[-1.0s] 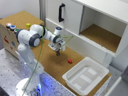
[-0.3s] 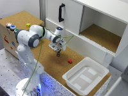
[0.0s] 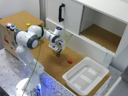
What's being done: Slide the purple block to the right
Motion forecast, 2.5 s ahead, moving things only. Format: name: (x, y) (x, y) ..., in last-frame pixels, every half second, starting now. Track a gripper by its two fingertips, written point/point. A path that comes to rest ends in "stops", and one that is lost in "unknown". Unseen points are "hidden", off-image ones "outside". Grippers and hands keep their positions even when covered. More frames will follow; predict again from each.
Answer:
dark purple block: (58, 55) (59, 55) (62, 56) (64, 57) stops
gripper: (57, 49)/(57, 49) (57, 51)/(57, 51) (60, 52)/(60, 52) (63, 54)/(63, 54) (65, 54)/(65, 54) (65, 50)/(65, 50)

